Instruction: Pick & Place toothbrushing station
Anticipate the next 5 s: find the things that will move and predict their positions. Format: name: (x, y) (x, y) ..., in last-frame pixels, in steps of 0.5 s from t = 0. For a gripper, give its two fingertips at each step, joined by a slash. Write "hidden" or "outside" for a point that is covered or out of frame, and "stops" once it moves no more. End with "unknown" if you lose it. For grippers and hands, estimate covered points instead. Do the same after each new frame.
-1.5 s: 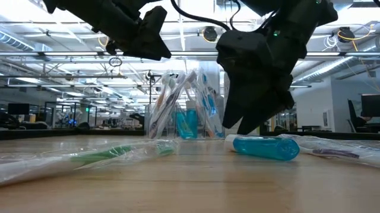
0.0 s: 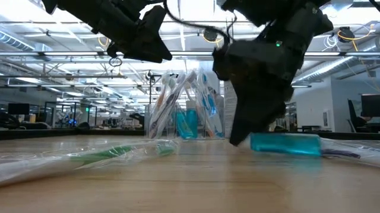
small blue mouthwash bottle: (280, 144) (244, 111) (207, 78) (199, 68) (195, 72) (190, 88) (188, 99) (189, 113) (193, 119) stops
robot's left gripper: (162, 60)/(171, 57) (162, 60)/(171, 57) (162, 60)/(171, 57) (161, 59)/(171, 56) (153, 39)/(162, 34) (152, 38)/(162, 33) (152, 40)/(161, 35) (152, 40)/(161, 35) (152, 40)/(161, 35) (158, 42)/(166, 36) (160, 42)/(168, 35)
robot's right gripper: (237, 143)/(241, 145) (211, 100)/(214, 104) (184, 57)/(189, 59) (180, 49)/(185, 51) (191, 49)/(194, 52) (182, 68)/(186, 70) (182, 76)/(186, 77) (183, 88)/(188, 89) (180, 79)/(188, 82) (196, 63)/(201, 66) (227, 68)/(227, 78)

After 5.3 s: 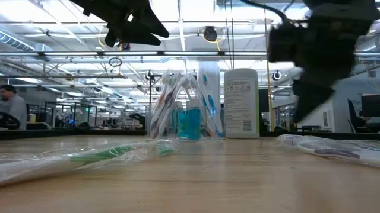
wrapped blue toothbrush: (336, 145) (336, 145) (336, 145) (336, 145) (330, 136) (284, 90) (237, 48) (217, 40) (208, 77) (209, 97) (208, 101)
robot's left gripper: (161, 42)/(168, 35) (161, 42)/(168, 35) (161, 43)/(168, 35) (161, 42)/(168, 34) (146, 17)/(152, 8) (118, 38)/(122, 32) (116, 39)/(119, 31) (125, 25)/(124, 14) (127, 26)/(126, 15) stops
robot's right gripper: (288, 106)/(286, 116) (340, 130)/(338, 136) (336, 148)/(333, 153) (332, 150)/(332, 151) (313, 142)/(313, 142) (266, 87)/(266, 87) (227, 24)/(227, 24) (214, 16)/(214, 16) (205, 57)/(205, 57) (205, 77)/(205, 77) (205, 89)/(205, 89)

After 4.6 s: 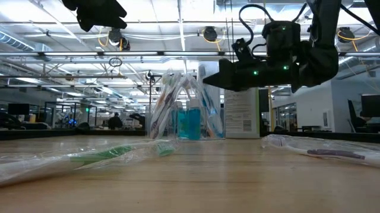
wrapped green toothbrush: (84, 160) (84, 160) (84, 160) (84, 160) (84, 160) (84, 159) (83, 155) (81, 151) (93, 140) (124, 118) (155, 97)
robot's left gripper: (127, 26)/(126, 15) (127, 26)/(127, 16) (127, 26)/(127, 15) (137, 37)/(140, 24) (143, 68)/(147, 50) (145, 126)/(153, 108) (142, 158)/(150, 145) (140, 158)/(140, 157) (157, 112)/(157, 112) (165, 39)/(165, 39) (164, 44)/(164, 44)
robot's right gripper: (206, 80)/(206, 80) (205, 89)/(206, 89) (204, 80)/(208, 81) (213, 55)/(218, 58) (220, 46)/(224, 49) (220, 47)/(225, 50) (221, 49)/(225, 53) stops

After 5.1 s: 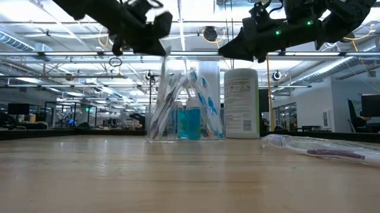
wrapped green toothbrush: (161, 92) (163, 95) (165, 99) (167, 102) stops
robot's left gripper: (165, 50)/(165, 50) (171, 79)/(171, 79) (171, 88)/(171, 88) (170, 92)/(172, 91) (169, 92)/(176, 91) (164, 80)/(173, 76) (148, 63)/(155, 58) (142, 69)/(146, 63) (146, 69)/(150, 64) stops
robot's right gripper: (221, 50)/(225, 54) (221, 50)/(225, 53) (221, 51)/(225, 54) (221, 52)/(225, 55) (221, 55)/(226, 58) (222, 59)/(227, 63) (221, 56)/(223, 62) (222, 44)/(224, 52) (222, 40)/(224, 50) (297, 105)/(301, 113) (296, 150)/(300, 154)

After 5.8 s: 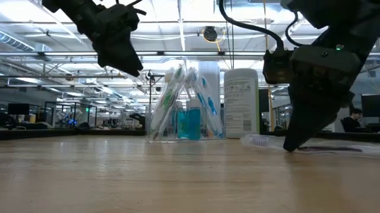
wrapped purple toothbrush: (312, 147) (255, 72) (214, 38) (199, 58) (197, 89) (200, 100) (201, 103) stops
robot's left gripper: (140, 75)/(143, 68) (137, 77)/(140, 71) (137, 77)/(139, 71) (137, 77)/(139, 71) (137, 77)/(139, 72) (137, 77)/(139, 72) (137, 77)/(140, 71) (137, 77)/(139, 72) (139, 73)/(142, 67) (121, 42)/(123, 36) (105, 21)/(104, 12)
robot's right gripper: (287, 149)/(287, 150) (233, 60)/(233, 60) (206, 13)/(206, 13) (196, 40)/(196, 40) (194, 74)/(194, 74) (202, 82)/(202, 82) (205, 94)/(205, 94) (204, 97)/(207, 96) (205, 81)/(211, 80) (232, 54)/(235, 56) (269, 29)/(267, 35)

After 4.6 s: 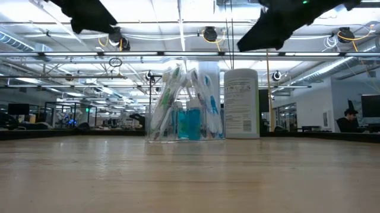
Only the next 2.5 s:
robot's left gripper: (118, 35)/(119, 27) (102, 22)/(101, 14) (96, 26)/(91, 18) (88, 25)/(78, 16) (86, 34)/(75, 27) (86, 28)/(75, 19)
robot's right gripper: (237, 47)/(239, 50) (279, 23)/(275, 30) (312, 13)/(302, 22) (328, 12)/(315, 21) (347, 13)/(331, 22) (348, 31)/(331, 38)

